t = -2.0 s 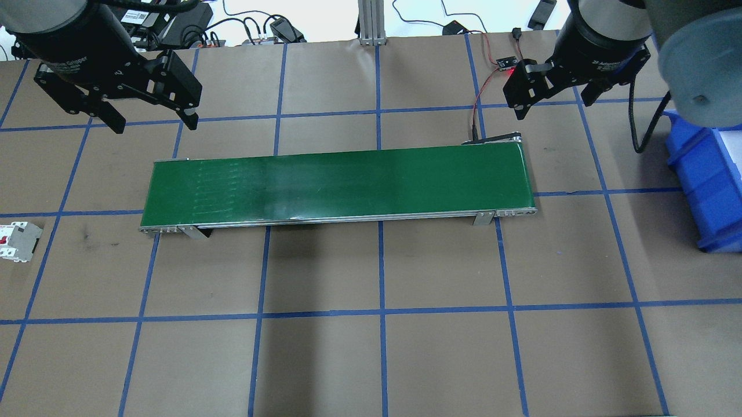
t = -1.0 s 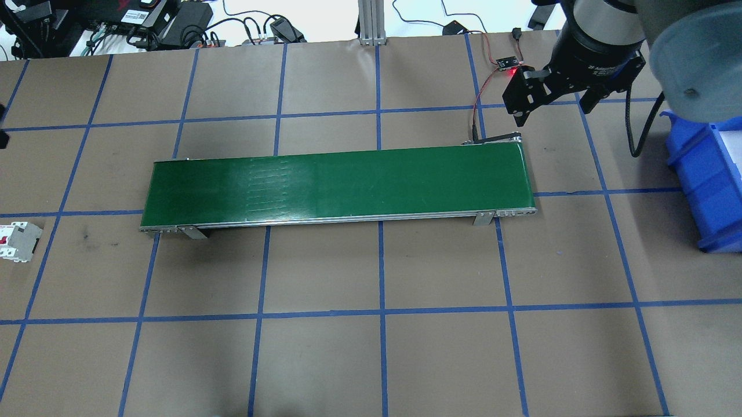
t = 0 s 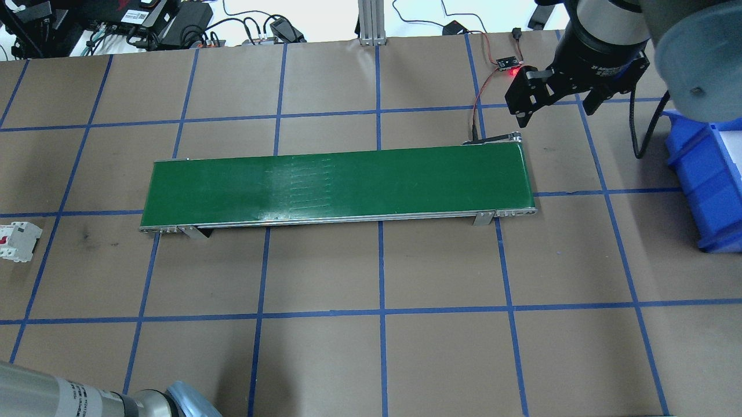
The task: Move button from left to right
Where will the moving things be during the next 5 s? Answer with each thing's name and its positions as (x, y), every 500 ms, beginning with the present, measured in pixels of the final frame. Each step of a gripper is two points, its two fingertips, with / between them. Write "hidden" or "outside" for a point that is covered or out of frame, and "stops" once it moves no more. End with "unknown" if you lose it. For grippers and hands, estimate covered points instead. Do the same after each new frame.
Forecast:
robot's left gripper: outside outside outside outside outside outside outside outside outside outside (25, 148)/(25, 148)

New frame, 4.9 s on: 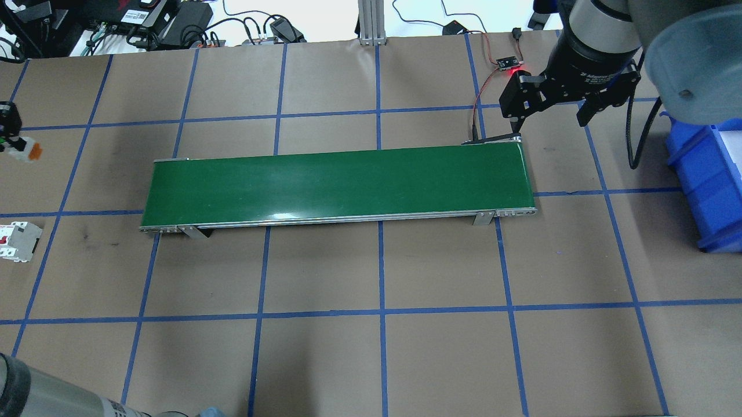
green-capped push button: (24, 148) (110, 167) (141, 183) (157, 179) (175, 179) (198, 178) (220, 177) (247, 176) (273, 175) (299, 173) (323, 172)
robot's left gripper: (10, 148)/(10, 148) (102, 167)/(102, 167) (140, 185)/(140, 185) (161, 178)/(161, 178) (144, 181)/(189, 171) (166, 180)/(208, 165) (171, 168)/(214, 152) (150, 104)/(202, 88) (152, 74)/(208, 59) (145, 73)/(203, 59) (138, 74)/(197, 61)
robot's right gripper: (515, 128)/(578, 123) (516, 128)/(578, 122) (515, 127)/(577, 122) (515, 128)/(577, 122) (515, 128)/(577, 122) (515, 128)/(577, 123) (515, 128)/(577, 122) (511, 130)/(572, 125) (502, 116)/(560, 110) (492, 120)/(545, 117) (479, 122)/(529, 122)

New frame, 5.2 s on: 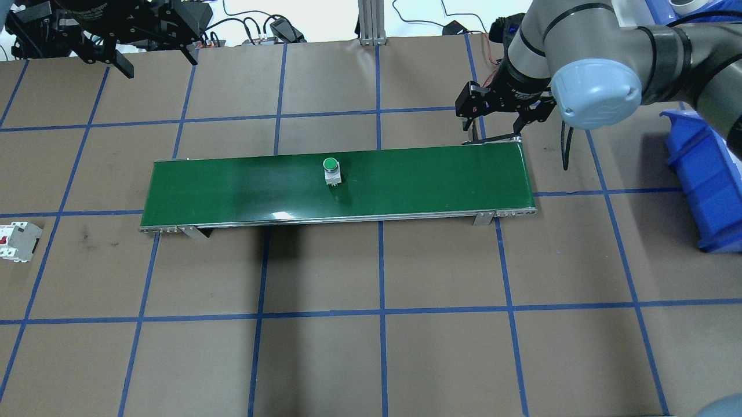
green-capped push button: (332, 171) (359, 170) (387, 168) (411, 167) (438, 166) (462, 165) (486, 146) (585, 121) (720, 119) hidden hidden
robot's left gripper: (135, 73)/(194, 61) (133, 76)/(193, 64) (136, 86)/(196, 74) (136, 88)/(195, 76) (128, 86)/(189, 76) (128, 86)/(188, 76) (128, 86)/(189, 76) (129, 86)/(189, 76) (132, 92)/(192, 82) stops
robot's right gripper: (466, 127)/(514, 130) (453, 134)/(498, 142) (429, 138)/(474, 149) (414, 146)/(457, 156) (430, 157)/(450, 161) (464, 159)/(464, 159) (480, 145)/(480, 145) (580, 112)/(580, 112) (741, 111)/(741, 111) outside outside

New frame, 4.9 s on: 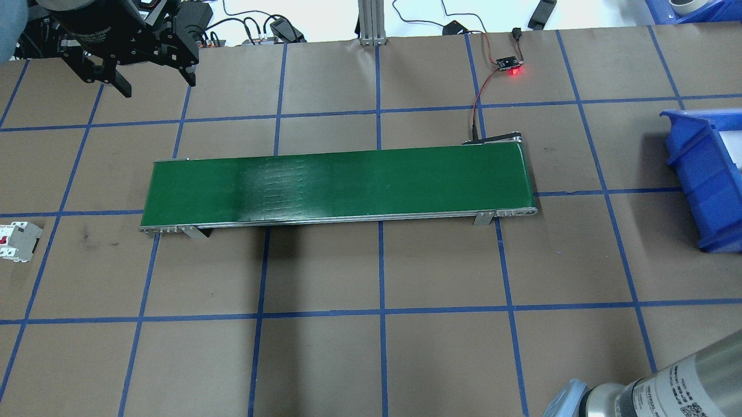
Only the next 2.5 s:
robot's right gripper: outside outside outside (681, 118)/(740, 107) (541, 119)/(604, 117) (488, 131)/(551, 133)

